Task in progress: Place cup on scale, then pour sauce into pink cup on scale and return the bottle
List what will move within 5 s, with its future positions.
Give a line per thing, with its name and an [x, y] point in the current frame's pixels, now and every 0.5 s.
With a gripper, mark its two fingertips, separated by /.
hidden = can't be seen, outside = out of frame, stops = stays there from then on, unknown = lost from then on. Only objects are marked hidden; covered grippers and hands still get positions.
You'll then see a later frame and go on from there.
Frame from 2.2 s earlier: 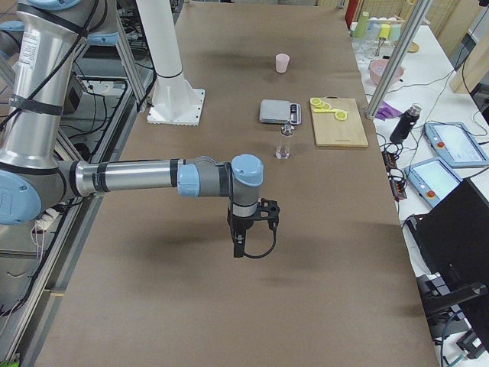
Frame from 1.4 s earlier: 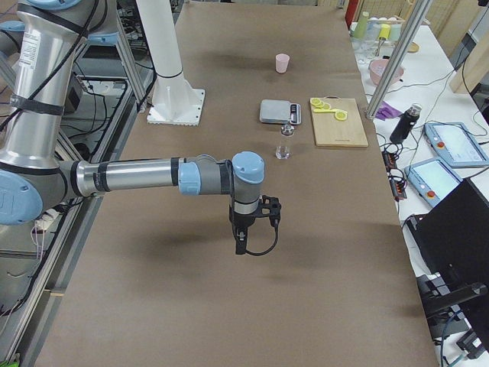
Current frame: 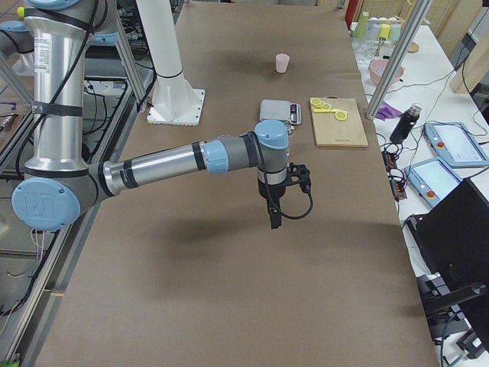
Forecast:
pink plastic cup: [282, 63] [282, 63] [282, 63] [282, 63] [282, 63] [282, 63] [283, 63] [283, 63] [287, 66] [287, 77] [285, 91]
left gripper: [276, 228]/[276, 218] [277, 217]/[277, 207] [279, 206]/[278, 197] [280, 195]/[280, 186] [274, 188]/[274, 180] [273, 186]/[273, 178] [272, 185]/[272, 177] [272, 183]/[272, 175] stops
right gripper: outside outside outside [290, 18]/[290, 15] [286, 41]/[286, 37] [285, 48]/[285, 45] [285, 52]/[285, 49] [284, 56]/[284, 53] [287, 59]/[287, 57] [288, 70]/[288, 67] [286, 83]/[286, 81]

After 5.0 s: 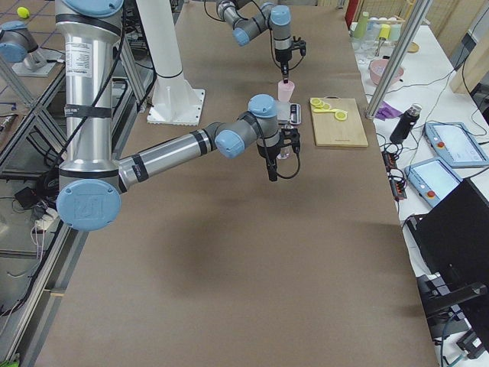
pink plastic cup: [285, 91] [282, 95] [279, 98] stops
left gripper: [274, 180]/[274, 173] [274, 180]/[274, 173] [274, 180]/[274, 173] [274, 180]/[274, 173] [274, 180]/[274, 173] [274, 180]/[274, 173] [279, 172]/[280, 165] [284, 164]/[287, 157] [287, 162]/[290, 156] [289, 160]/[294, 155] [282, 159]/[295, 160]
right gripper: [286, 83]/[286, 81] [283, 87]/[283, 85] [280, 91]/[280, 88] [278, 93]/[278, 90] [278, 94]/[278, 90] [279, 93]/[279, 88] [287, 63]/[287, 59] [294, 34]/[294, 31] outside outside outside

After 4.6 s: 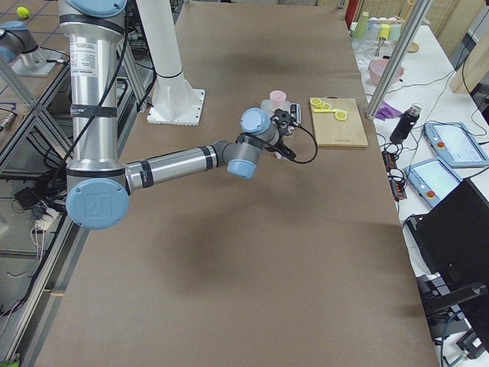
left gripper: [290, 160]/[295, 154] [281, 159]/[295, 161] [275, 157]/[295, 164] [275, 153]/[296, 159] [276, 148]/[296, 154] [277, 146]/[295, 151] [277, 145]/[294, 150] stops

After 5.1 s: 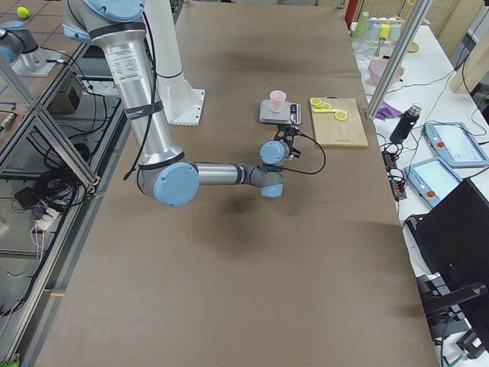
clear glass sauce bottle: [289, 143] hidden hidden hidden [283, 122] [281, 122] [278, 121] [275, 118] [275, 116] stops
left gripper: [282, 145]/[296, 149] [287, 141]/[301, 146] [291, 137]/[305, 142] [284, 132]/[299, 135] [278, 126]/[293, 129] [272, 125]/[288, 126] [269, 124]/[284, 124] [267, 120]/[282, 119] [266, 118]/[282, 116] [267, 116]/[283, 114] [269, 115]/[284, 113]

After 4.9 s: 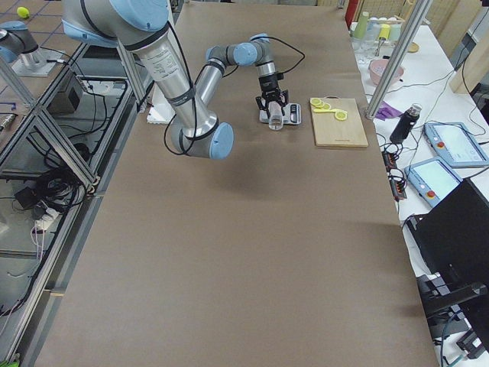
clear glass sauce bottle: [276, 114] [278, 112] [279, 110] [280, 109] [280, 108] stops
left gripper: [268, 115]/[283, 113] [271, 113]/[286, 111] [271, 112]/[287, 110] [272, 111]/[288, 108] [272, 109]/[288, 107] stops

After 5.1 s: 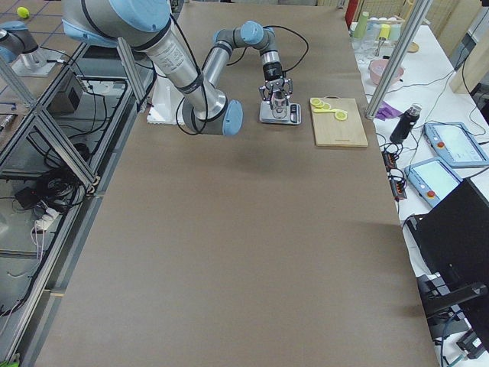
clear glass sauce bottle: [280, 105] [280, 103] [281, 102] [282, 101] [283, 100] [289, 97] [295, 104] [294, 109] [291, 117] [292, 130] [293, 143]
left gripper: [272, 106]/[288, 103] [272, 105]/[288, 103] [273, 104]/[289, 102] [274, 103]/[290, 101] [275, 103]/[291, 100] [281, 99]/[297, 97] [286, 105]/[302, 106] [285, 109]/[302, 112] [283, 115]/[300, 119] [285, 129]/[301, 133] [286, 143]/[302, 147]

